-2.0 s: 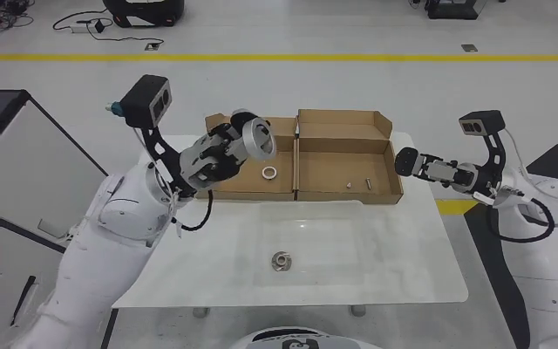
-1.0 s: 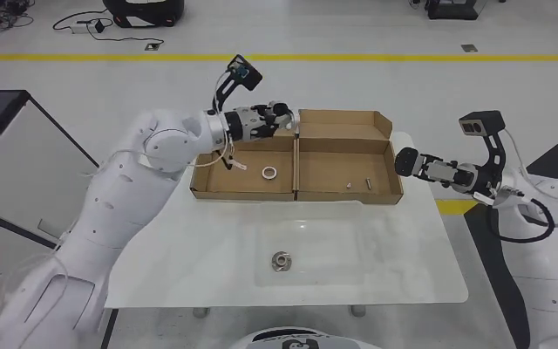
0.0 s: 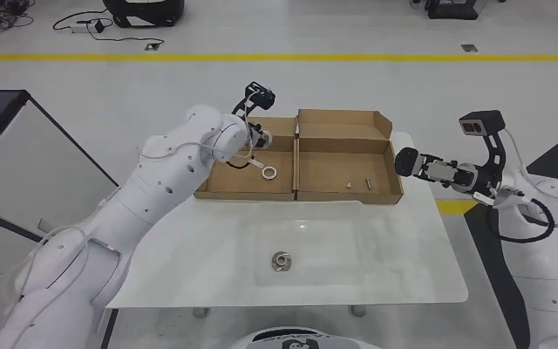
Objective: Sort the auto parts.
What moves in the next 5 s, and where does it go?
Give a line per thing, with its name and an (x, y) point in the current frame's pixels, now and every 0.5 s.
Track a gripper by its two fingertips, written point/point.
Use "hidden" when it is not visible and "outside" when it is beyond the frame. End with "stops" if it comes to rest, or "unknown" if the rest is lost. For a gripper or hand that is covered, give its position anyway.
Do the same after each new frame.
white ring: (264, 139) (255, 156) (255, 170) (253, 174) (253, 176) (253, 176) (253, 176) (253, 176) hidden hidden (253, 176)
robot's left gripper: (258, 136)/(259, 136) (248, 153)/(249, 153) (250, 167)/(250, 168) (248, 169)/(249, 169) (245, 171)/(245, 171) (234, 162)/(254, 180) (231, 137)/(262, 166) (270, 131)/(294, 169) (274, 157)/(290, 208) (269, 185)/(282, 239) (270, 191)/(281, 245)

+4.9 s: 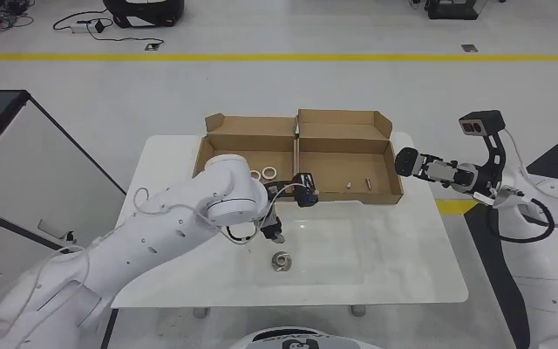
metal flange hub: (282, 261) (282, 261) (282, 261) (282, 261) (282, 261) (282, 261) (282, 261) (282, 261) (286, 254) (288, 251) (289, 250)
robot's left gripper: (270, 191)/(281, 245) (270, 191)/(281, 245) (277, 205)/(285, 260) (283, 214)/(287, 260) (286, 226)/(286, 268) (284, 237)/(283, 274) (282, 242)/(282, 273) (282, 246)/(282, 272) (283, 249)/(283, 262) (289, 239)/(289, 256) (288, 238)/(289, 260)

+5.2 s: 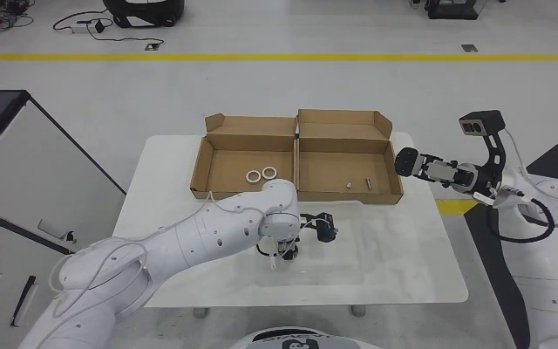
metal flange hub: (289, 250) (289, 250) (289, 250) (289, 250) (289, 250) (289, 250) (293, 241) (298, 230) (297, 223) (286, 223) (270, 221)
robot's left gripper: (288, 239)/(289, 261) (288, 238)/(289, 260) (287, 239)/(288, 260) (287, 236)/(288, 257) (286, 238)/(287, 259) (287, 244)/(287, 253) (293, 235)/(294, 244) (295, 223)/(296, 233) (298, 216)/(299, 227) (285, 217)/(284, 229) (276, 216)/(275, 229)

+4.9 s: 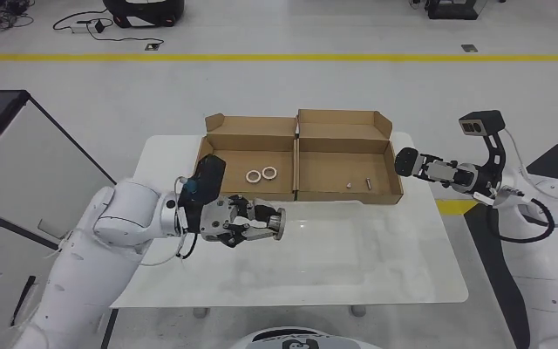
metal flange hub: (277, 223) (240, 210) (203, 197) (157, 186) (156, 194) (197, 197) (190, 190) (182, 183) (139, 177) (121, 177) (144, 171)
robot's left gripper: (276, 216)/(275, 229) (265, 197)/(263, 210) (227, 182)/(219, 200) (166, 175)/(150, 195) (172, 185)/(157, 205) (192, 183)/(181, 201) (98, 163)/(79, 184) (145, 163)/(131, 182) (156, 168)/(142, 186) (125, 166)/(109, 187) (135, 167)/(120, 188)

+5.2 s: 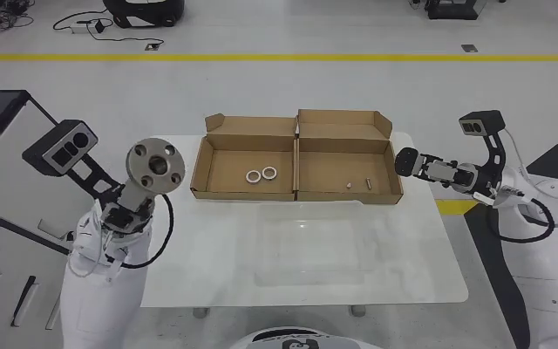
metal flange hub: (155, 166) (228, 151) (286, 128) (285, 151) (267, 145) (257, 147) (248, 149) (242, 150) (239, 157) (234, 168) (232, 172)
robot's left gripper: (162, 158)/(149, 175) (229, 145)/(225, 157) (282, 125)/(285, 135) (280, 147)/(284, 155) (263, 142)/(267, 149) (239, 147)/(243, 154) (240, 147)/(243, 154) (240, 147)/(243, 154) (237, 153)/(241, 159) (231, 164)/(234, 170) (229, 169)/(232, 175)

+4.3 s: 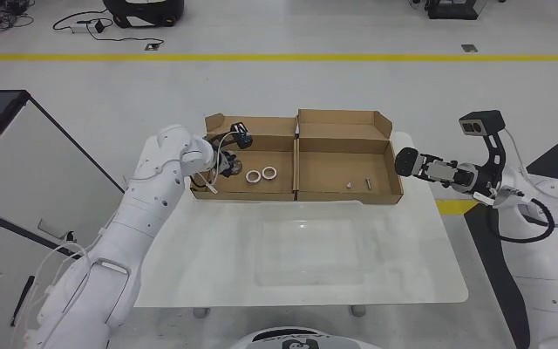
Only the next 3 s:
robot's left gripper: (231, 163)/(235, 169) (230, 167)/(234, 173) (227, 171)/(231, 176) (216, 153)/(237, 184) (224, 132)/(247, 168) (217, 140)/(242, 193) (176, 150)/(209, 207)

